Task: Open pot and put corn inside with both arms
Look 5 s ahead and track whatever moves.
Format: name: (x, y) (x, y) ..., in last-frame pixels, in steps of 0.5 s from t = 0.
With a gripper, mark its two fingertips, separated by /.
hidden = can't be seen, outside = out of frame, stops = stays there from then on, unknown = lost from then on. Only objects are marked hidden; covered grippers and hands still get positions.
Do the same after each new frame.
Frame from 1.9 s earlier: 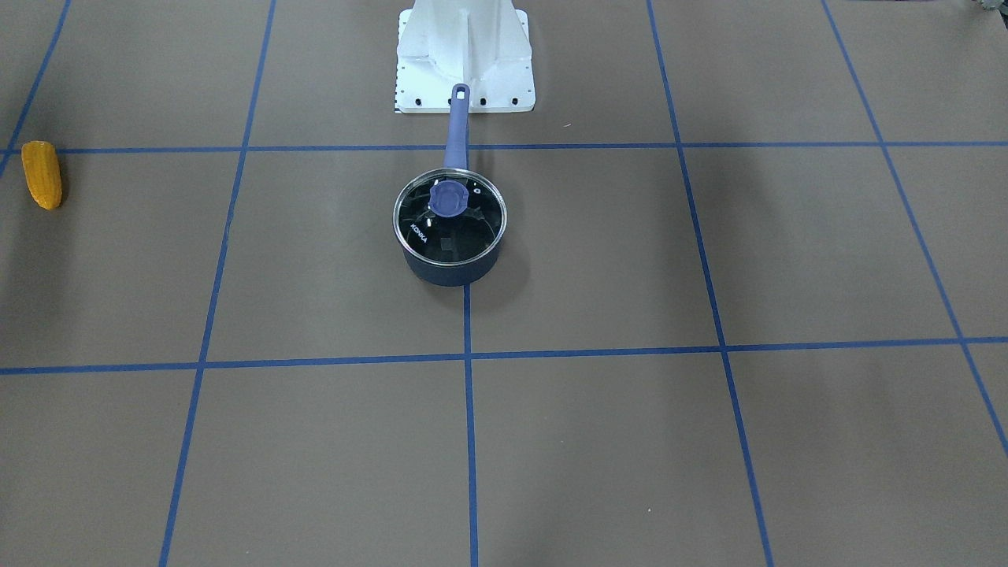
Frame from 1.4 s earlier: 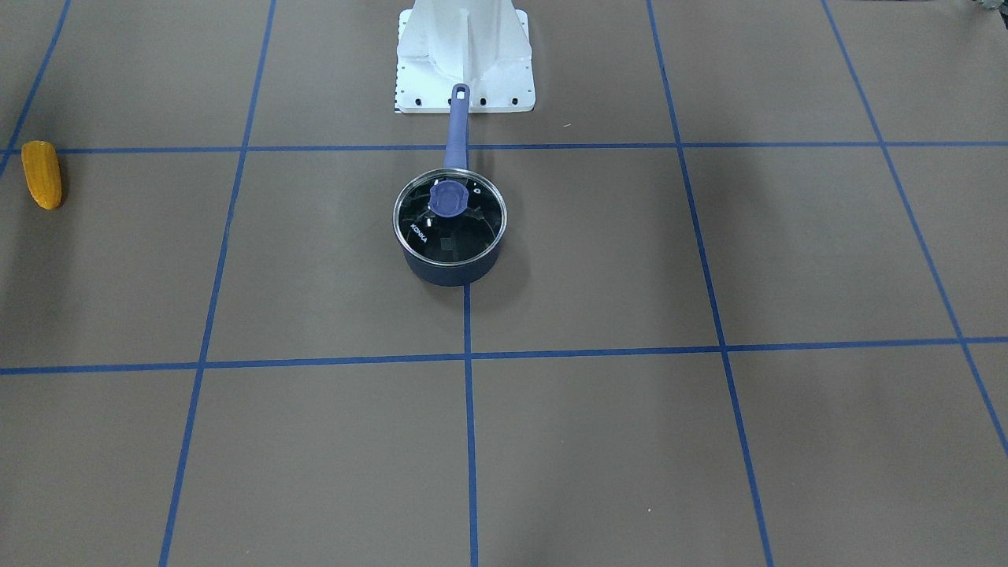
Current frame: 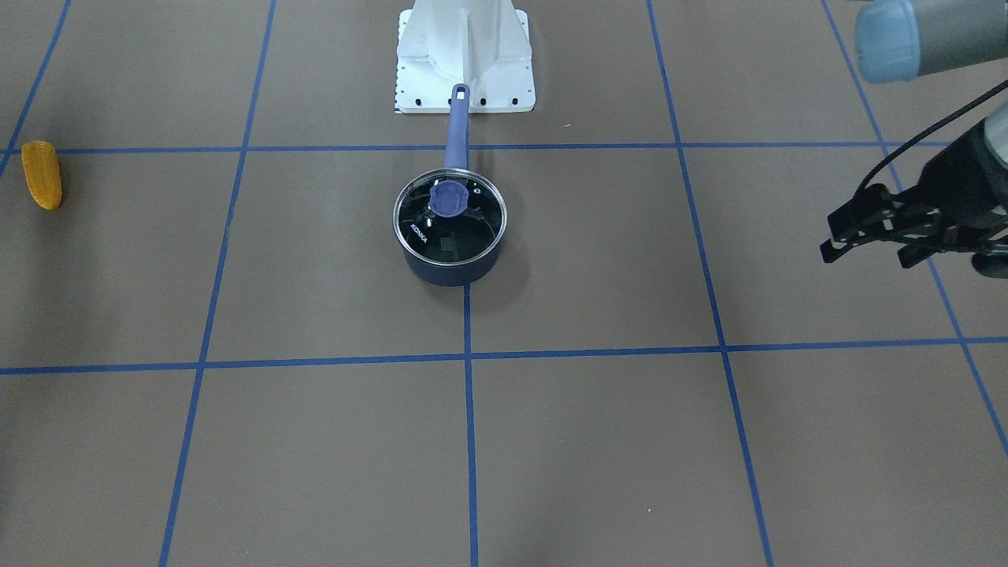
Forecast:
robot's left gripper: (898, 262)/(826, 257) (755, 265)/(683, 263) (664, 269)/(592, 269) (590, 258)/(518, 258) (559, 245)/(487, 243) stops
robot's right gripper: outside outside (1, 179)/outside (33, 161)/outside (48, 150)/outside (57, 148)/(3, 171) (57, 147)/(5, 170) (55, 150)/(6, 172) (58, 156)/(16, 178) (65, 155)/(28, 177) (60, 157)/(37, 171)

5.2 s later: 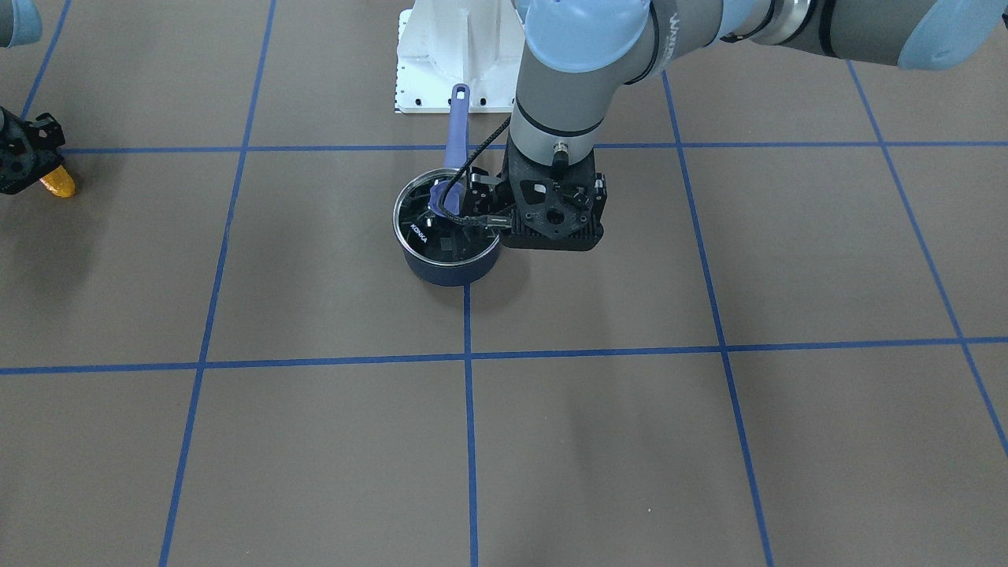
yellow corn cob: (50, 173) (50, 171) (50, 172) (50, 177) (50, 182) (59, 185) (70, 188) (80, 190) (85, 191) (88, 192) (127, 192)
glass lid with blue knob: (450, 216) (450, 216) (450, 216) (450, 216) (450, 216) (450, 216) (450, 216) (450, 216) (451, 216) (452, 217) (470, 223)
robot's left gripper: (558, 240)/(487, 237) (558, 239)/(486, 236) (544, 228)/(473, 224) (509, 204)/(443, 197) (489, 189)/(428, 181) (477, 194)/(419, 184) (475, 202)/(418, 192) (475, 208)/(418, 198) (471, 211)/(420, 202) (469, 212)/(431, 206) (468, 208)/(431, 201)
robot's right gripper: (56, 156)/(36, 168) (57, 155)/(37, 168) (60, 156)/(41, 170) (64, 165)/(44, 179) (70, 172)/(47, 186) (96, 177)/(71, 190) (104, 179)/(80, 192) (106, 179)/(81, 193) (109, 179)/(85, 192) (112, 180)/(88, 194) (118, 182)/(95, 197)

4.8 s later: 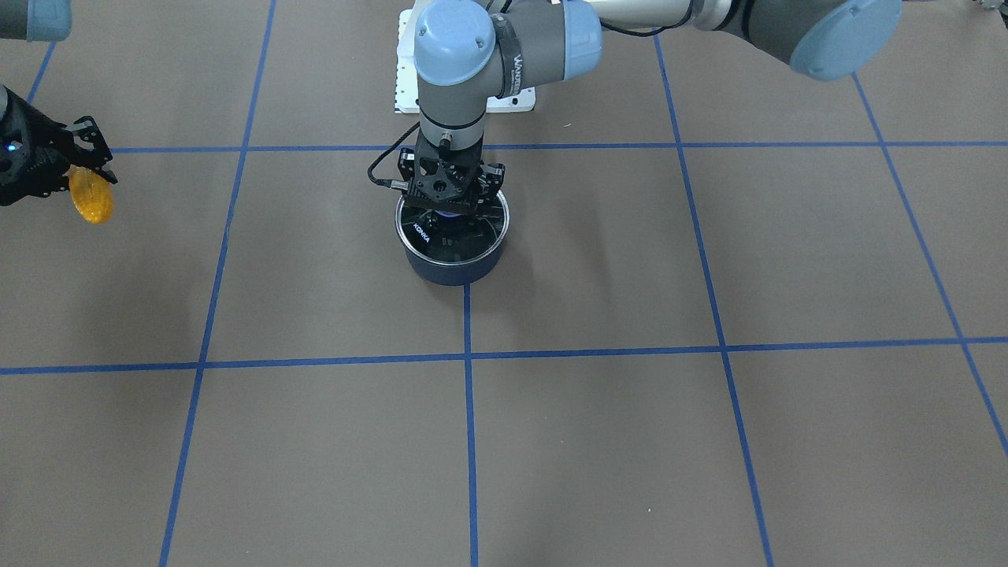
yellow corn cob: (90, 192) (193, 192) (297, 191) (371, 192) (417, 194) (448, 202) (445, 224) stops
glass lid with blue knob: (452, 217) (502, 233) (552, 249) (609, 262) (670, 271) (725, 275) (765, 267) (782, 262) stops
robot's left gripper: (469, 211)/(432, 204) (474, 210)/(436, 203) (547, 235)/(507, 226) (644, 257)/(604, 245) (717, 268)/(677, 255) (773, 271)/(734, 258) (807, 258)/(770, 245) (827, 249)/(792, 236) (816, 254)/(784, 240) (815, 255)/(780, 240) (838, 254)/(788, 232)
robot's right gripper: (114, 181)/(90, 195) (150, 188)/(126, 202) (299, 180)/(276, 193) (401, 176)/(377, 187) (451, 173)/(428, 184) (472, 159)/(421, 184) (473, 153)/(418, 181) (469, 154)/(414, 183) (465, 157)/(410, 185) (463, 159)/(408, 187) (454, 167)/(398, 194)

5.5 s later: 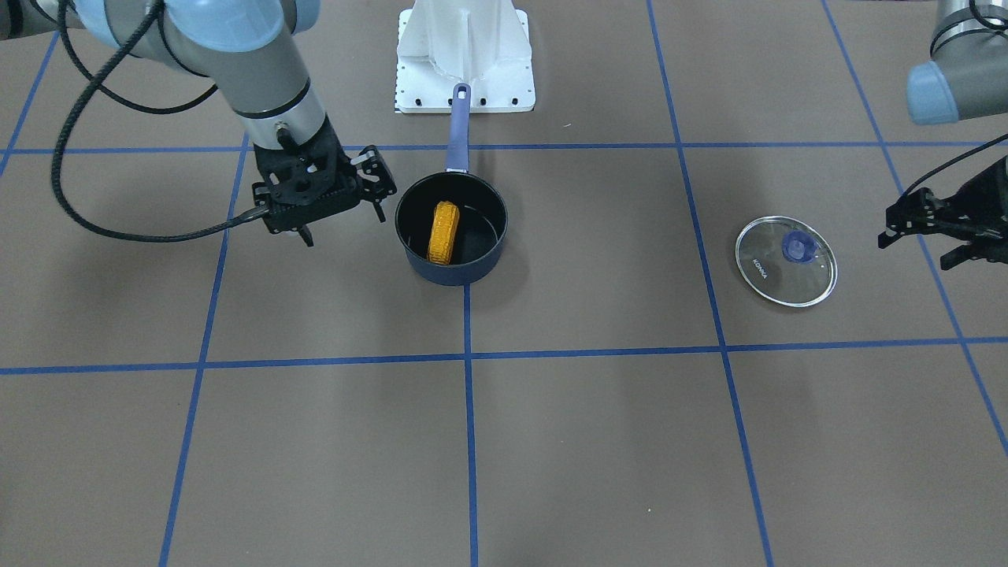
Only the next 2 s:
robot's left gripper: (939, 263)/(881, 243) outside/(988, 223) outside outside outside
robot's right gripper: (380, 221)/(314, 243) (214, 261)/(138, 274) (100, 246)/(18, 250) outside outside

